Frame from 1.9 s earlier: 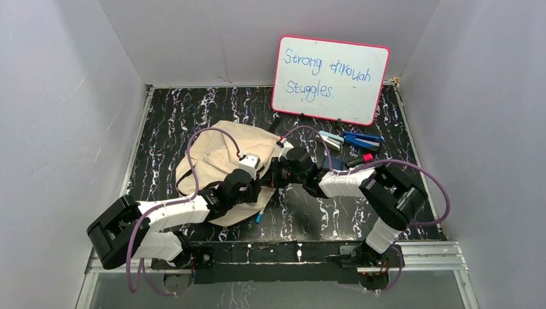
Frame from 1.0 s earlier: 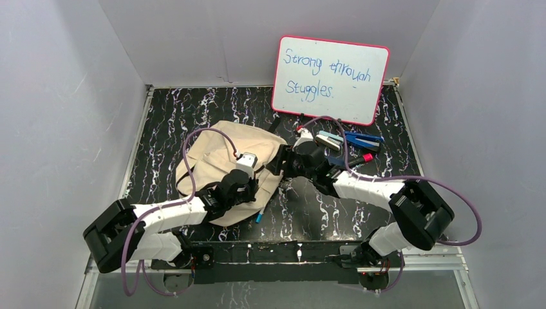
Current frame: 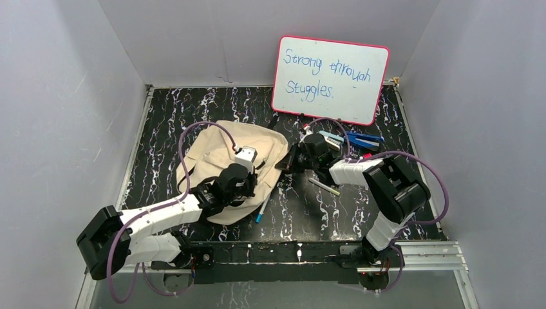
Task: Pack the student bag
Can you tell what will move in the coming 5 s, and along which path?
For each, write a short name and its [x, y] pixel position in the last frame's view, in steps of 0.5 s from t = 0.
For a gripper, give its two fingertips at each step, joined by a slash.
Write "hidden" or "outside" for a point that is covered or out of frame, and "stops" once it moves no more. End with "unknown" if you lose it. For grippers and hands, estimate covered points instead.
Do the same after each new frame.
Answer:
beige backpack: [230, 170] [236, 161] [239, 148] [239, 148] [239, 148] [239, 148] [239, 148] [245, 149] [252, 151] [251, 148] [234, 144]
robot's left gripper: [255, 179]/[256, 180] [248, 181]/[250, 181] [248, 180]/[250, 181] [250, 179]/[251, 180] [251, 179]/[252, 179] [250, 177]/[251, 177] [233, 169]/[235, 170] [219, 171]/[221, 171] [218, 171]/[220, 171] [216, 170]/[218, 170] [212, 170]/[214, 170]
robot's right gripper: [277, 165]/[277, 165] [281, 149]/[281, 149] [279, 126]/[284, 126] [278, 154]/[287, 157] [265, 161]/[274, 168] [263, 170]/[263, 170] [266, 170]/[266, 170] [282, 167]/[282, 167] [299, 160]/[299, 160] [289, 148]/[289, 148] [259, 136]/[259, 136]

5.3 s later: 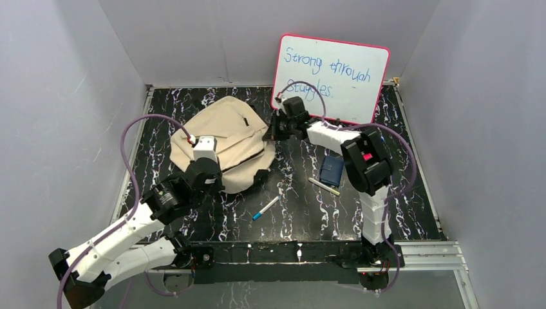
beige backpack: [225, 145] [229, 148] [229, 148] [229, 148] [229, 148] [229, 148] [229, 148] [229, 148] [229, 148] [238, 153] [243, 154]
robot's left gripper: [220, 171]/[222, 172] [242, 171]/[243, 171] [230, 167]/[232, 167] [228, 169]/[230, 169] [227, 170]/[228, 170] [226, 171]/[228, 171] [221, 167]/[223, 167] [220, 167]/[221, 167] [220, 167]/[222, 167] [218, 171]/[219, 171] [214, 173]/[215, 172]
robot's right gripper: [265, 138]/[265, 138] [298, 143]/[307, 145] [278, 157]/[283, 150] [253, 178]/[251, 164] [244, 177]/[242, 165] [251, 175]/[251, 174] [260, 179]/[259, 178] [249, 182]/[247, 163] [243, 177]/[243, 177] [254, 181]/[254, 181] [262, 179]/[262, 179]

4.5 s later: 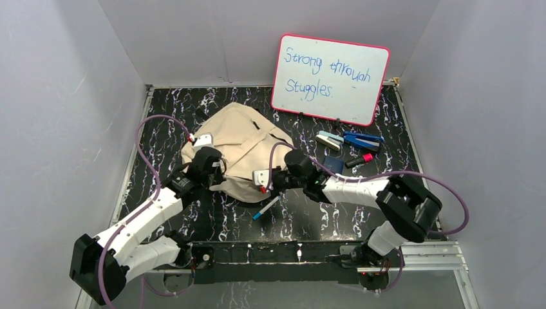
beige backpack: [238, 153] [244, 154] [249, 156] [248, 156] [240, 151] [237, 152] stops
robot's left gripper: [217, 171]/[219, 171] [214, 173]/[215, 172] [211, 179]/[212, 178] [187, 180]/[206, 168] [176, 160]/[199, 148] [196, 158]/[217, 152] [227, 182]/[238, 181] [232, 191]/[245, 189] [215, 152]/[233, 148] [201, 146]/[222, 142] [194, 117]/[215, 115]
robot's right gripper: [255, 181]/[255, 181] [262, 178]/[262, 178] [268, 175]/[268, 175] [268, 174]/[268, 174] [234, 168]/[234, 167] [241, 176]/[245, 160] [256, 178]/[264, 172] [271, 174]/[282, 171] [276, 166]/[294, 167] [264, 172]/[281, 181] [261, 174]/[277, 183]

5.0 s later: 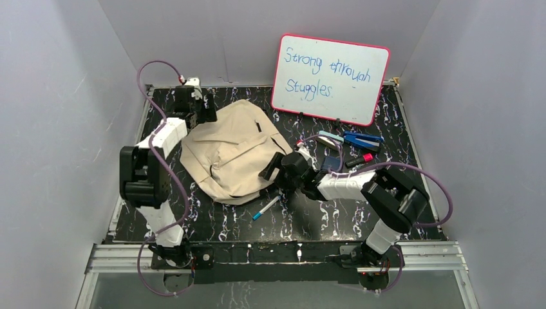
beige backpack: [235, 153] [234, 151] [234, 157] [236, 164] stops
robot's left gripper: [194, 117]/[215, 115] [208, 124]/[216, 124] [207, 136]/[208, 135] [190, 158]/[198, 155] [185, 127]/[199, 120] [212, 123]/[223, 116] [222, 121]/[233, 114] [225, 125]/[237, 117] [234, 128]/[241, 122] [238, 124]/[239, 124] [235, 128]/[236, 128]
robot's right gripper: [261, 174]/[277, 182] [267, 174]/[272, 177] [278, 164]/[280, 164] [282, 151]/[291, 150] [302, 129]/[325, 128] [278, 136]/[294, 136] [255, 148]/[269, 148] [256, 151]/[270, 151] [256, 151]/[271, 151] [257, 151]/[272, 151] [253, 142]/[269, 143]

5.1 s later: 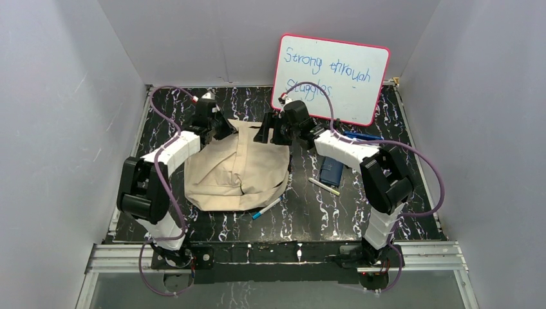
robot's left gripper: [234, 130]/[236, 129] [231, 141]/[232, 140] [230, 145]/[232, 144] [231, 146]/[232, 145] [230, 149]/[231, 149] [229, 165]/[230, 164] [226, 174]/[228, 174] [226, 182]/[227, 181] stops
robot's right gripper: [255, 139]/[270, 141] [249, 138]/[263, 141] [239, 133]/[250, 136] [234, 134]/[243, 136] [238, 136]/[238, 136] [242, 134]/[242, 134] [246, 132]/[246, 132] [267, 109]/[267, 109] [246, 128]/[254, 130] [230, 142]/[242, 143] [237, 141]/[237, 141]

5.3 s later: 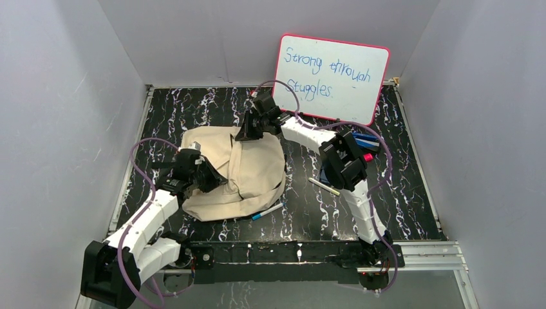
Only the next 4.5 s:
beige backpack: [233, 172] [237, 166] [240, 161] [240, 160] stops
robot's left gripper: [226, 182]/[227, 181] [226, 178]/[228, 177] [226, 178]/[228, 177] [216, 153]/[228, 148] [216, 152]/[228, 151] [227, 158]/[239, 160] [221, 157]/[232, 159] [225, 159]/[236, 161] [226, 162]/[229, 163] [217, 148]/[219, 148]
robot's right gripper: [238, 138]/[238, 138] [248, 131]/[248, 131] [251, 129]/[251, 129] [271, 123]/[279, 125] [288, 154]/[299, 154] [294, 181]/[305, 182] stops

